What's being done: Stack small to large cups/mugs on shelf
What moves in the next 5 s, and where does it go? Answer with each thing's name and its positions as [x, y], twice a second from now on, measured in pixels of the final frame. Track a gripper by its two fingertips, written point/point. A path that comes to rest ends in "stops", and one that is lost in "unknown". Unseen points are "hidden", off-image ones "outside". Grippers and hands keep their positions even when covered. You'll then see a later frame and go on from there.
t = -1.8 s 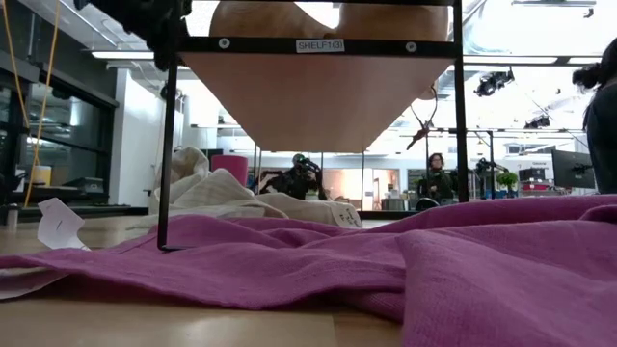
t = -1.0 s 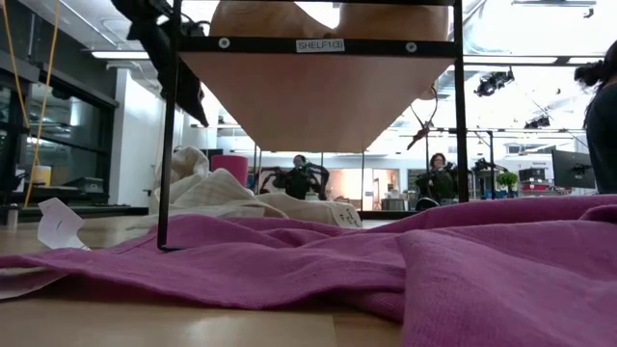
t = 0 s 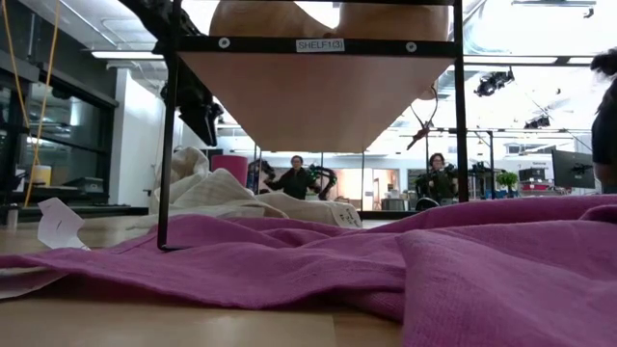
pink cup: [229, 183] [229, 183] [229, 183] [229, 183] [230, 162] hidden hidden hidden hidden hidden hidden
robot's left gripper: [214, 143]/[210, 142] [218, 150]/[214, 150] [222, 160]/[216, 161] [224, 156]/[224, 156] [216, 146]/[216, 146] [250, 53]/[250, 53] [251, 36]/[251, 36] [253, 38]/[253, 38] [257, 45]/[257, 45] [260, 46]/[260, 46] [261, 50]/[261, 50]

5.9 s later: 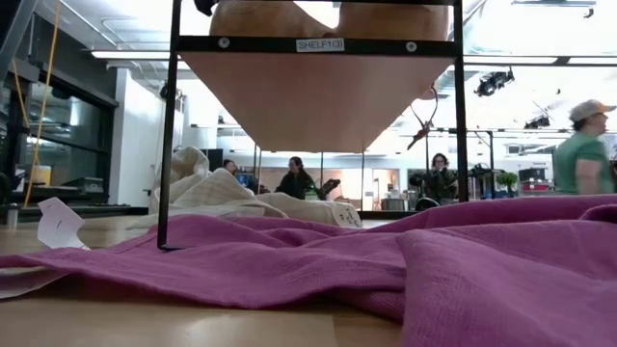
robot's left gripper: [261, 58]/[261, 58] [263, 64]/[263, 64] [263, 65]/[263, 65] [263, 65]/[263, 65] [264, 65]/[264, 65] [267, 65]/[265, 64] [274, 71]/[271, 70] [276, 62]/[273, 61] [275, 36]/[273, 35] outside [239, 6]/[237, 4]
robot's right gripper: outside outside outside outside outside outside outside outside outside [404, 53]/[404, 53] [382, 88]/[382, 88]

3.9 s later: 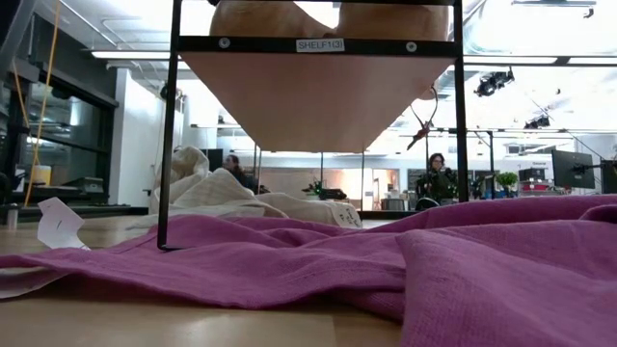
robot's left gripper: [275, 45]/[272, 45] [257, 1]/outside [240, 6]/[238, 4] [239, 6]/[236, 5] [239, 6]/[236, 5] [239, 6]/[236, 5] [239, 6]/[236, 5] outside outside outside outside
robot's right gripper: outside [406, 41]/[406, 41] [385, 83]/[385, 83] [371, 91]/[371, 91] [366, 89]/[366, 89] [363, 88]/[363, 88] [363, 88]/[363, 88] [369, 17]/[369, 17] outside outside outside

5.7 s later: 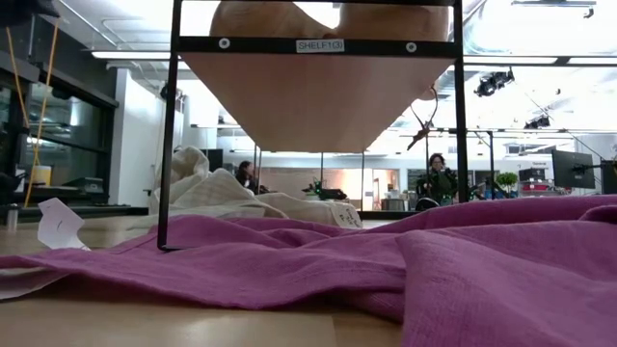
robot's left gripper: outside outside outside [142, 2]/[137, 1] [144, 98]/[138, 99] [120, 150]/[119, 150] [121, 150]/[120, 150] [128, 149]/[128, 149] [129, 148]/[127, 149] [131, 104]/[130, 104] [131, 80]/[129, 80]

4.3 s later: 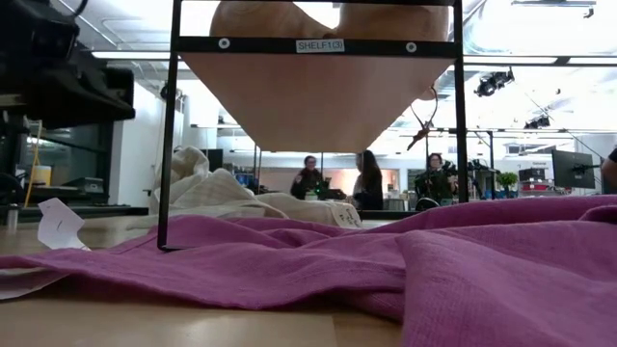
robot's left gripper: [131, 120]/[129, 121] [131, 87]/[130, 88] [131, 81]/[129, 82] stops
robot's right gripper: outside outside outside outside [495, 32]/[495, 32] [486, 49]/[486, 49] [481, 67]/[481, 67] [478, 76]/[478, 76] [469, 111]/[469, 111] [468, 131]/[468, 131] [462, 132]/[462, 132]

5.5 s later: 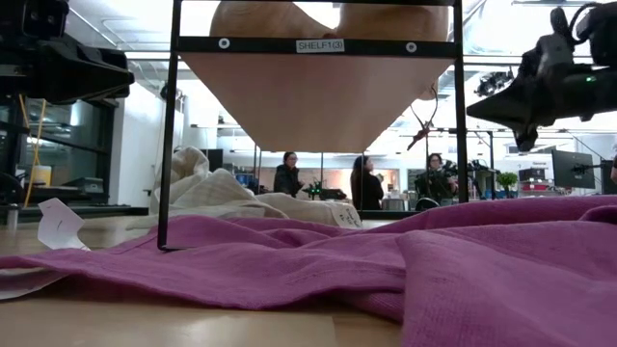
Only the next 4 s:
robot's right gripper: [457, 134]/[457, 134] [485, 116]/[485, 116] stops

